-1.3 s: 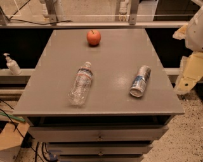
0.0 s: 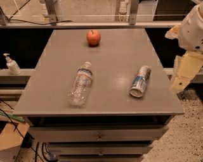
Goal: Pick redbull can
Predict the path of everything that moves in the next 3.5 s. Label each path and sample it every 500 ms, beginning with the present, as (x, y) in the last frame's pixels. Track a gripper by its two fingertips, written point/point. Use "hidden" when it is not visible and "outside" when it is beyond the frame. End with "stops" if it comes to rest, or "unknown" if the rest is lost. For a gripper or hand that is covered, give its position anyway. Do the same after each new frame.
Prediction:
silver and blue Red Bull can: (141, 81) (141, 81) (141, 81) (141, 81) (141, 81) (143, 81) (144, 81) (151, 75)
robot gripper: (174, 91)/(167, 36) (164, 93)/(155, 42) (153, 94)/(143, 48) (147, 98)/(137, 56) (144, 102)/(134, 63) (141, 98)/(134, 72) (139, 96)/(134, 78) (140, 84)/(137, 69)

